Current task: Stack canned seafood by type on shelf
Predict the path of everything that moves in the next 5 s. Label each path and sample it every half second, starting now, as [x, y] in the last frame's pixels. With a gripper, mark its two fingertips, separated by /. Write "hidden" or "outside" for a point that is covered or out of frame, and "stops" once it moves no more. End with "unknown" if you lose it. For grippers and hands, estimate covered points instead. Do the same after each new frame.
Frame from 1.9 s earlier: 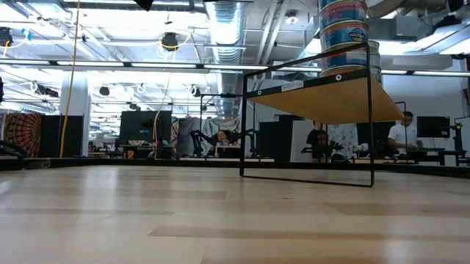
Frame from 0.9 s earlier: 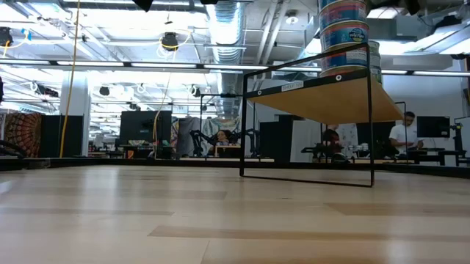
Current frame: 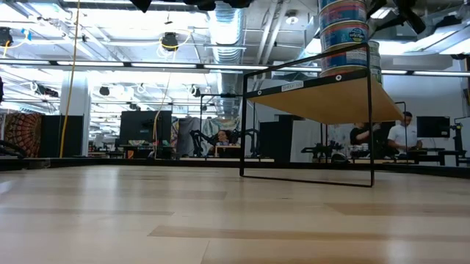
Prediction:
green seafood can: [359, 26] [360, 28] [364, 30] [364, 24] [370, 24] [373, 25] [372, 28] [371, 31] [371, 28] [370, 31] [363, 35]
robot's right gripper: [355, 26]/[363, 36] [353, 31]/[363, 42] [357, 33]/[367, 43] [357, 26]/[366, 38] [359, 21]/[366, 33] [358, 26]/[364, 38] [360, 29]/[367, 42] [362, 29]/[373, 46] [362, 22]/[373, 41] [365, 27]/[377, 45] [359, 21]/[370, 41]

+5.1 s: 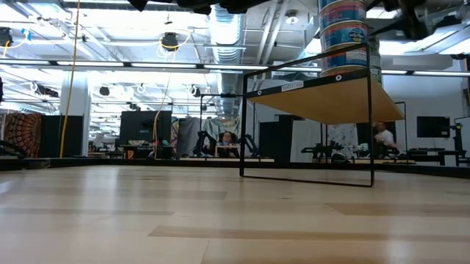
robot's left gripper: outside outside outside [234, 7]/outside [203, 38]/[189, 26] [196, 49]/[185, 38] [192, 67]/[182, 58] [191, 75]/[183, 66] stops
robot's right gripper: [355, 20]/[366, 41] outside/[374, 19] outside/[394, 14] [402, 8]/[394, 29] [388, 27]/[382, 48] [370, 29]/[363, 49] [363, 48]/[358, 65] [362, 60]/[356, 78] [369, 57]/[359, 77] [378, 55]/[364, 79] [421, 15]/[387, 44]

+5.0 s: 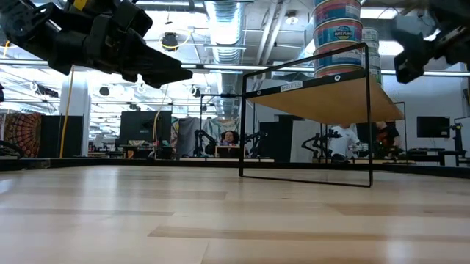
robot's left gripper: [191, 75]/[181, 67] [188, 84]/[180, 80] [173, 99]/[167, 96] [156, 83]/[145, 75] [140, 95]/[131, 85] [125, 129]/[114, 126] [123, 135]/[112, 132] [125, 115]/[114, 110] [126, 110]/[114, 104] stops
robot's right gripper: [421, 15]/[387, 44] outside/[409, 30] [462, 29]/[411, 57] stops

